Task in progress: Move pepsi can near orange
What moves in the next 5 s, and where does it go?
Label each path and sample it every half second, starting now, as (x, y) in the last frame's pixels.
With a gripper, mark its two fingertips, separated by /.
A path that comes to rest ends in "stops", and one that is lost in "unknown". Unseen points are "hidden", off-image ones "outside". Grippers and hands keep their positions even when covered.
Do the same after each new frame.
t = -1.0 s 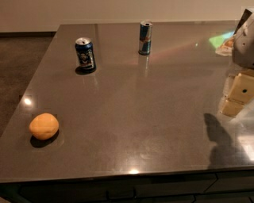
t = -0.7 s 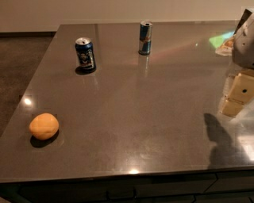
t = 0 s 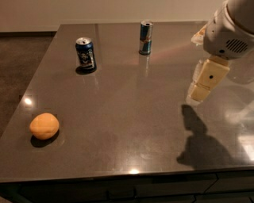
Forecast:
robot gripper: (191, 103)/(192, 40) (157, 93)/(164, 34) (127, 87)/(138, 33) (110, 80)/(123, 31) (94, 69)/(111, 30) (82, 64)/(100, 29) (72, 61)/(91, 29) (71, 59)/(89, 30) (74, 55)/(81, 40) (75, 55)/(81, 41) (74, 59)/(80, 44)

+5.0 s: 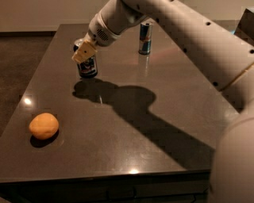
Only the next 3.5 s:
blue pepsi can: (86, 58) (85, 70) (83, 83) (80, 93) (77, 101) stops
robot gripper: (74, 59)/(80, 44) (74, 74)/(79, 55) (73, 88)/(78, 66) (70, 100)/(74, 75) (67, 109)/(71, 82) (67, 111)/(71, 84) (69, 117)/(69, 78) (71, 123)/(67, 73)

